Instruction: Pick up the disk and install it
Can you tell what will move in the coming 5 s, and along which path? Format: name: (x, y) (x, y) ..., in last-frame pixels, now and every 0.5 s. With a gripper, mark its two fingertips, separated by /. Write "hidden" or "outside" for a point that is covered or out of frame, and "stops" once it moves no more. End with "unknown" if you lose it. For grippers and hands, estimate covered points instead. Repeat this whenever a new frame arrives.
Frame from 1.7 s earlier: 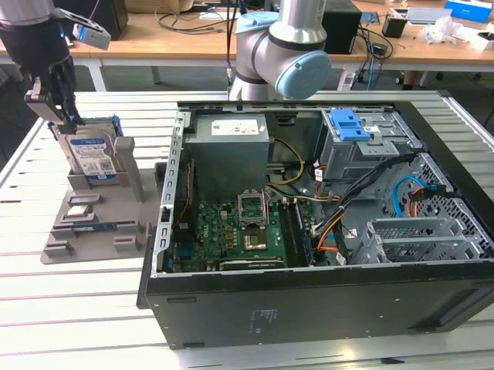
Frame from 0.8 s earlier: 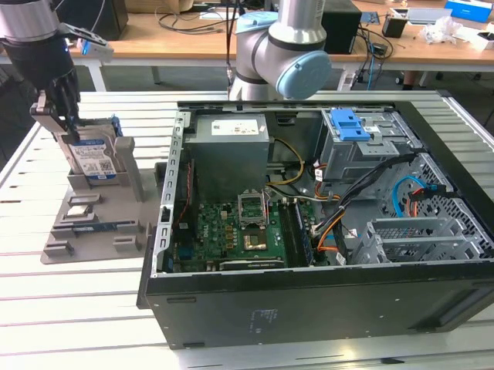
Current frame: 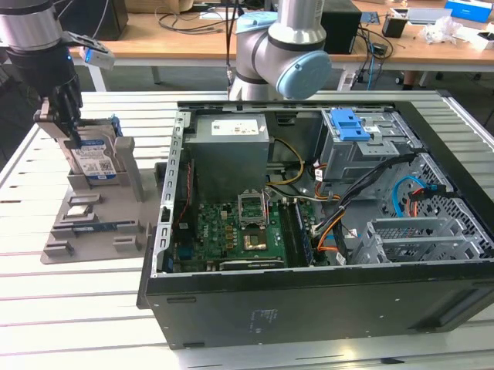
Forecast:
hard disk in blue caddy: (92, 150) (91, 149) (91, 148) (90, 146) (90, 145) (88, 139) (84, 130) (81, 121) (78, 112) (75, 105) (73, 100)
gripper: (79, 136)/(74, 147) (79, 137)/(75, 148) (79, 138)/(75, 147) (79, 138)/(75, 147) (78, 135)/(74, 145) (75, 129)/(71, 139) (73, 124)/(69, 133) (64, 103)/(59, 112) (61, 95)/(56, 104) (58, 89)/(53, 98) (56, 83)/(50, 92)

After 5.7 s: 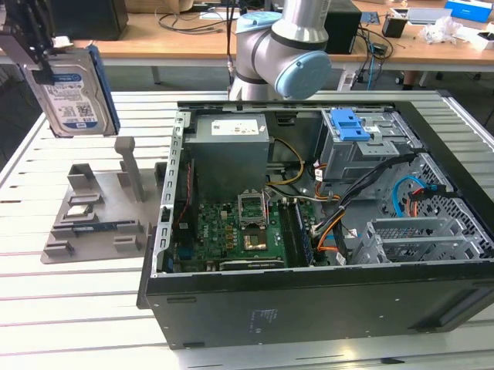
hard disk in blue caddy: (71, 92) (68, 85) (66, 77) (64, 70) (62, 65) (60, 59) (57, 51) (52, 39) (48, 28) (50, 27) (56, 27)
gripper: (52, 74)/(47, 83) (49, 67)/(43, 76) (45, 58)/(39, 66) (43, 52)/(37, 60) (41, 47)/(34, 55) (38, 41)/(32, 49) (34, 31)/(27, 39) (29, 18)/(21, 26) (23, 5)/(15, 12) (23, 5)/(15, 12) (32, 5)/(24, 12)

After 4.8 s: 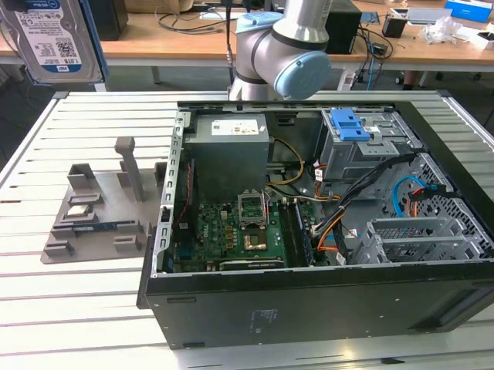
hard disk in blue caddy: (51, 27) (63, 27) (75, 27) (87, 27) (102, 27) (117, 27) (132, 27) (147, 27) (170, 27) (186, 28) (207, 28)
gripper: (28, 5)/(20, 12) (39, 5)/(32, 12) (53, 5)/(47, 12) (65, 5)/(59, 12) (78, 5)/(72, 12) (93, 5)/(89, 12) (110, 5)/(106, 12) (127, 5)/(124, 12) (146, 6)/(144, 13) (164, 7)/(162, 14) (186, 7)/(185, 14)

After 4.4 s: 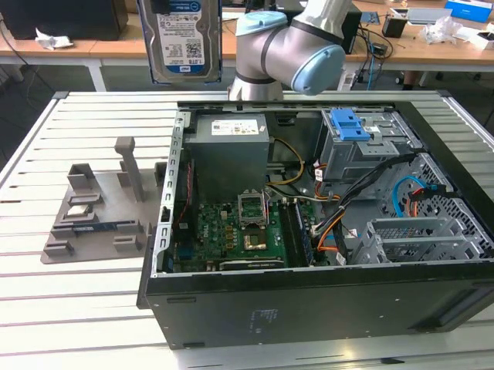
hard disk in blue caddy: (181, 28) (203, 28) (221, 29) (235, 29) (249, 29) (263, 30) (277, 30) (290, 31) (300, 31) (310, 32) (322, 32)
gripper: (161, 6)/(160, 14) (178, 7)/(177, 14) (201, 8)/(201, 15) (221, 8)/(222, 15) (234, 8)/(236, 15) (251, 9)/(254, 16) (261, 9)/(263, 16) (271, 10)/(274, 17) (282, 11)/(285, 18) (292, 11)/(296, 19) (306, 12)/(310, 19)

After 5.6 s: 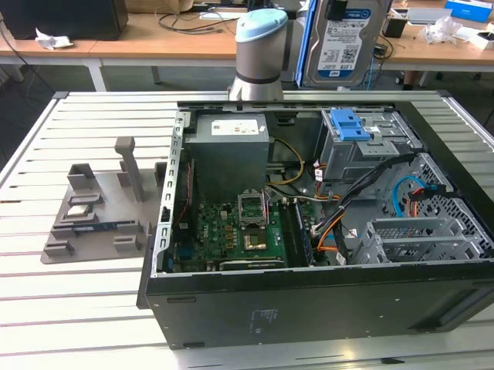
hard disk in blue caddy: (341, 33) (352, 34) (362, 37) (368, 44) (373, 49) (377, 52) (382, 56) (387, 59) (392, 63) (397, 66) (402, 68)
gripper: (324, 13)/(329, 20) (338, 14)/(344, 21) (347, 16)/(353, 23) (351, 21)/(358, 29) (357, 26)/(364, 35) (361, 30)/(369, 39) (366, 34)/(374, 43) (371, 37)/(380, 46) (377, 40)/(386, 50) (381, 43)/(390, 52) (386, 45)/(396, 56)

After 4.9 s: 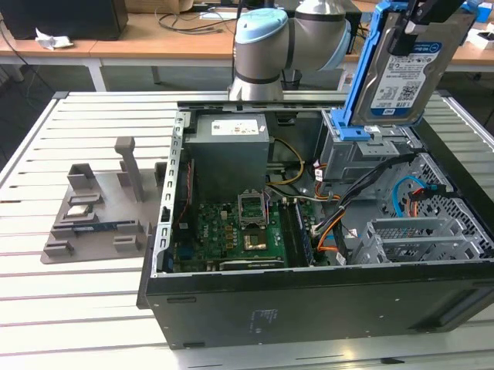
hard disk in blue caddy: (401, 68) (406, 71) (411, 74) (416, 77) (420, 80) (425, 83) (429, 86) (434, 89) (438, 93) (443, 97) (448, 101)
gripper: (385, 45)/(395, 55) (390, 48)/(400, 58) (394, 50)/(404, 61) (399, 53)/(410, 64) (403, 56)/(414, 67) (408, 59)/(419, 71) (412, 62)/(423, 74) (416, 65)/(428, 77) (423, 69)/(436, 82) (427, 72)/(440, 86) (432, 76)/(445, 89)

